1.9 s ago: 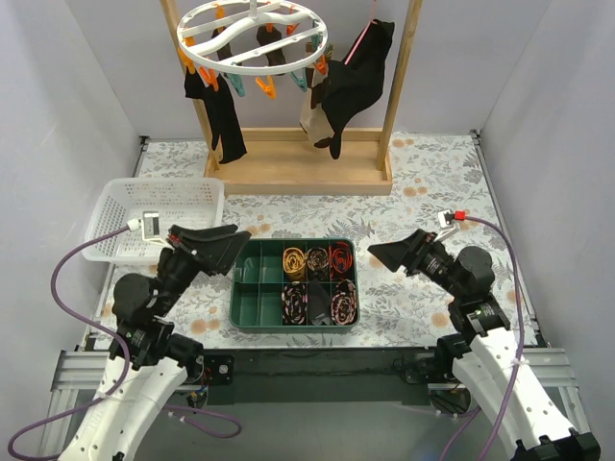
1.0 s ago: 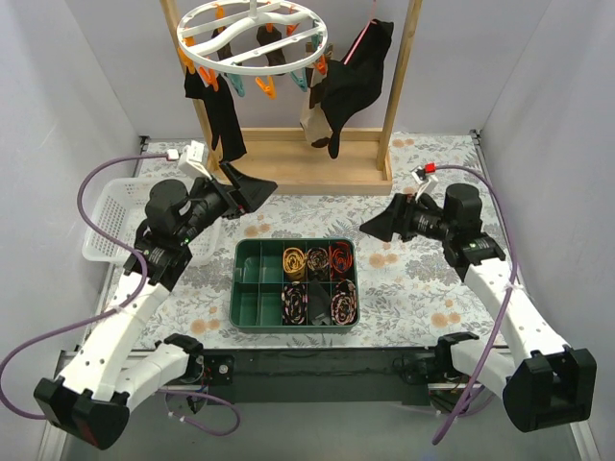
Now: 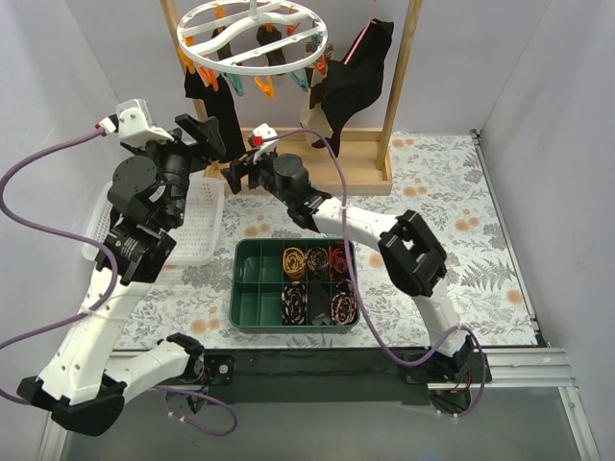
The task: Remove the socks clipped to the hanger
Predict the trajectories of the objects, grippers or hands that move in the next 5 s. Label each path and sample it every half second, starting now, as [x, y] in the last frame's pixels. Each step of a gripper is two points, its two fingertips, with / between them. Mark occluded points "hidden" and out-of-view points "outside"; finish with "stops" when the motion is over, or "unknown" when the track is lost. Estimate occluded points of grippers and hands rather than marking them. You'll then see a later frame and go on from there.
black sock: [225, 119] [223, 118] [225, 127] [246, 134] [274, 141] [279, 141] [279, 142] [278, 142] [289, 174] [296, 201] [297, 237]
black sock: [204, 102] [204, 102] [205, 104] [206, 108] [224, 127] [224, 130] [223, 122] [225, 123] [229, 125] [223, 117] [209, 115]
brown sock: [223, 48] [223, 48] [222, 50] [221, 50] [236, 52] [241, 52] [239, 51] [237, 52] [242, 46] [241, 55] [211, 65]
brown sock: [272, 49] [272, 49] [270, 47] [269, 47] [251, 54] [253, 53] [249, 52] [246, 53] [253, 47] stops
beige and brown sock: [317, 109] [316, 109] [318, 109] [316, 108] [304, 83] [292, 81] [301, 82] [291, 81] [298, 74] [304, 81] [292, 92]
robot's left gripper: [178, 127]/[212, 116] [160, 140]/[185, 130] [185, 139]/[212, 130] [220, 128]/[244, 116] [246, 131]/[267, 116] [233, 115]/[247, 100] [246, 106]/[260, 94] [248, 87]/[259, 78] [256, 83]/[258, 82] [245, 101]/[265, 91] [268, 167]/[278, 185]
robot's right gripper: [224, 169]/[248, 153] [217, 138]/[230, 134] [232, 162]/[232, 162] [255, 161]/[255, 161] [282, 172]/[282, 172] [290, 171]/[290, 171] [289, 172]/[289, 172] [289, 173]/[289, 173] [290, 175]/[290, 175] [295, 186]/[295, 186] [294, 220]/[294, 220]

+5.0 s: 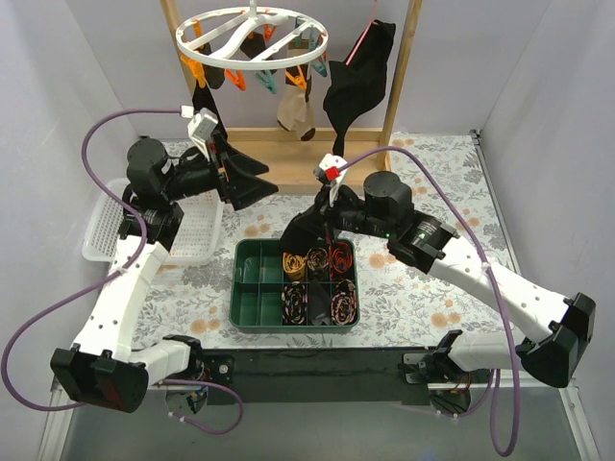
black sock: [297, 237] [306, 256] [306, 252] [291, 223] [202, 214] [192, 231] [195, 236] stops
black sock: [209, 115] [221, 118] [213, 115] [222, 118] [218, 116] [218, 120] [217, 119] [221, 120] [219, 118] [234, 120] [239, 126]
brown sock: [254, 50] [241, 59] [246, 59] [252, 53] [249, 55] stops
robot's left gripper: [268, 167]/[278, 185] [309, 226]/[299, 250] [317, 246]/[316, 250] [300, 216]/[301, 216] [184, 192]/[185, 191] [168, 217]/[190, 197] [197, 155]/[218, 148] [208, 125]/[228, 125] [221, 114]/[224, 114] [248, 116]/[249, 116] [254, 125]/[255, 125]
robot's right gripper: [294, 220]/[294, 220] [305, 240]/[305, 240] [304, 235]/[304, 235] [310, 216]/[327, 198] [325, 214]/[346, 199] [325, 224]/[345, 208] [316, 230]/[335, 212] [312, 228]/[330, 210] [306, 229]/[324, 211] [296, 219]/[314, 202] [272, 181]/[291, 164]

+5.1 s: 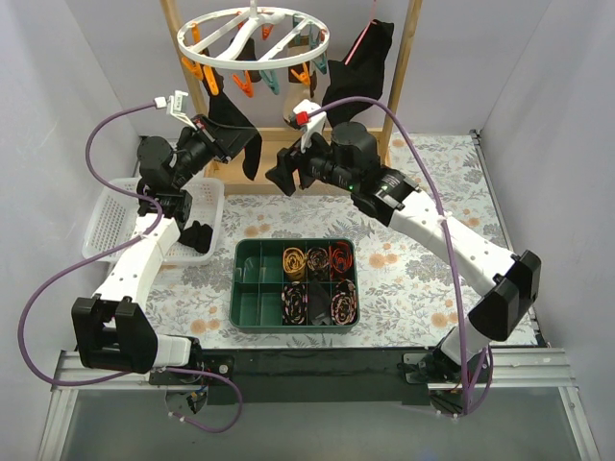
black sock: [238, 128] [243, 131] [245, 129] [249, 128] [254, 132] [267, 160] [295, 186] [307, 197] [310, 214] [306, 235] [306, 235]
brown sock: [212, 72] [210, 74] [210, 74] [210, 74] [209, 76] [216, 81] [222, 73] [217, 86] [214, 104] [216, 111] [221, 106]
brown sock: [246, 59] [242, 59] [242, 59] [243, 60] [238, 60] [237, 65] [230, 64] hidden hidden [211, 95] [223, 88]
white round clip hanger: [253, 41] [255, 41] [254, 41] [253, 41] [255, 41] [261, 40] [269, 37] [268, 42] stops
beige and brown sock: [296, 89] [295, 85] [295, 85] [294, 85] [290, 83] [291, 83] [285, 75] [273, 83] [265, 89] [260, 88] [255, 91]
beige and brown sock: [309, 91] [306, 88] [304, 88] [305, 88] [303, 85] [303, 85] [306, 73] [290, 79] [280, 85] stops
robot's left gripper: [255, 129]/[256, 129] [263, 134]/[264, 133] [248, 121]/[261, 117] [209, 99]/[219, 92] [221, 89]/[226, 83] [235, 75]/[236, 73] [271, 83]/[273, 82] [282, 88]/[290, 84] [280, 124]/[296, 126] [303, 202]/[300, 221] [315, 232]/[315, 234]
robot's right gripper: [267, 173]/[285, 155] [254, 156]/[261, 149] [255, 149]/[255, 149] [265, 145]/[265, 145] [269, 146]/[269, 146] [273, 151]/[273, 151] [293, 173]/[293, 173] [314, 186]/[314, 186] [311, 200]/[311, 200] [306, 219]/[306, 219] [305, 222]/[305, 222]

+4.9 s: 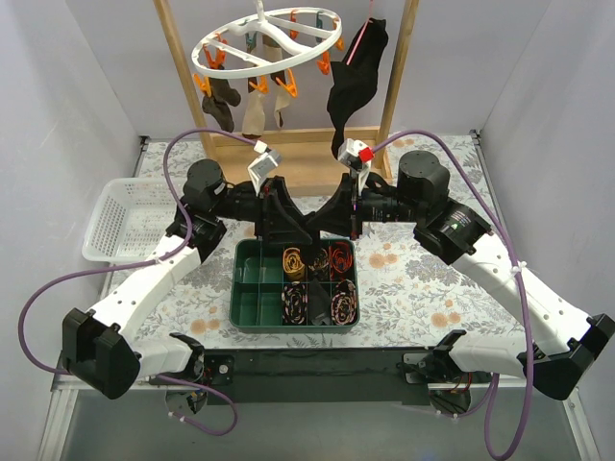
black sock: [310, 240] [276, 205] [190, 202] [193, 237] stops
brown sock: [222, 106] [218, 109] [216, 111] [217, 111] [216, 111] [217, 108] [237, 116] [258, 122] [266, 129] stops
brown sock: [224, 87] [215, 91] [215, 91] [219, 90] [220, 90] [213, 89] [217, 93] [212, 102] [212, 104] [212, 102] hidden
beige and brown sock: [255, 91] [260, 88] [258, 92] [259, 90] [257, 91] [259, 90] [261, 92] [242, 95] [237, 96] stops
beige and brown sock: [279, 83] [281, 85] [281, 85] [281, 85] [279, 85] [280, 85] [280, 85] [257, 85] [251, 85] stops
robot's left gripper: [315, 231]/[313, 239] [282, 196]/[283, 196] [183, 202]/[185, 200] [188, 192]/[208, 176] [204, 122]/[220, 117] [214, 107]/[218, 106] [237, 116]/[238, 116] [263, 124]/[264, 124] [267, 128]/[268, 128] [250, 111]/[262, 108] [248, 103]/[260, 96]
robot's right gripper: [305, 223]/[305, 223] [309, 209]/[322, 194] [327, 193]/[345, 184] [317, 208]/[335, 197] [302, 199]/[329, 187] [303, 199]/[331, 185] [288, 178]/[314, 162] [265, 153]/[286, 136] [271, 140]/[271, 140] [270, 145]/[270, 145] [272, 146]/[272, 146]

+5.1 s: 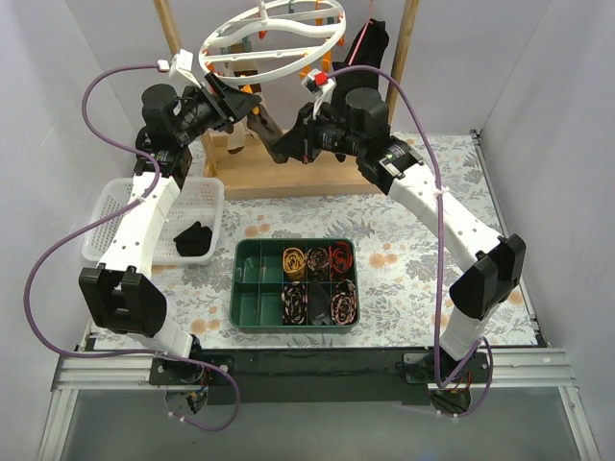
brown sock: [267, 134] [277, 151] [293, 177] [308, 215] [320, 236] [326, 245] [330, 241] [283, 199] [210, 181] [189, 219] [190, 235]
robot's left gripper: [249, 103]/[259, 97] [253, 92]/[257, 90] [254, 126]/[267, 119] [285, 181]/[289, 186] [314, 220]/[306, 233] [324, 240]/[319, 248] [325, 242]/[325, 243] [297, 202]/[298, 202] [203, 180]/[205, 179] [184, 216]/[185, 214] [175, 227]/[190, 203]
robot's right gripper: [272, 145]/[272, 145] [275, 154]/[275, 154] [290, 184]/[290, 184] [310, 225]/[310, 225] [318, 243]/[318, 243] [321, 248]/[321, 248] [325, 244]/[326, 241] [344, 219]/[368, 208] [356, 223]/[388, 215] [372, 220]/[407, 218] [377, 219]/[412, 212]

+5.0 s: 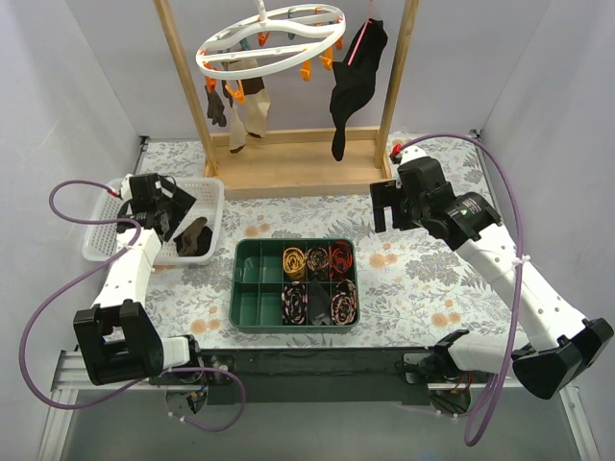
brown sock: [215, 106] [216, 106] [216, 107] [217, 108] [225, 109] [250, 119] [258, 121] [254, 121] [256, 125] [261, 131] [273, 130]
beige and brown sock: [236, 105] [238, 105] [238, 105] [238, 105] [239, 105] [239, 108] [232, 116] [236, 123] [235, 118] [238, 123] [234, 125]
beige and brown sock: [255, 93] [255, 93] [255, 93] [255, 93] [254, 94] [250, 96] [241, 99] [240, 104] [238, 101] [232, 104] [220, 110]
robot's left gripper: [175, 224]/[191, 201] [204, 149]/[216, 141] [199, 110]/[216, 112] [209, 105]/[224, 113] [225, 105]/[226, 105] [240, 108]/[241, 109] [255, 114]/[256, 115] [256, 117]/[257, 117] [257, 120]/[258, 121] [256, 126]/[262, 130] [250, 113]/[251, 114]
robot's right gripper: [376, 219]/[411, 213] [359, 224]/[391, 213] [348, 223]/[375, 210] [343, 221]/[369, 208] [341, 220]/[366, 207] [336, 216]/[361, 204] [298, 178]/[320, 159] [259, 135]/[281, 117] [249, 132]/[258, 125] [253, 139]/[253, 139] [266, 137]/[266, 137]

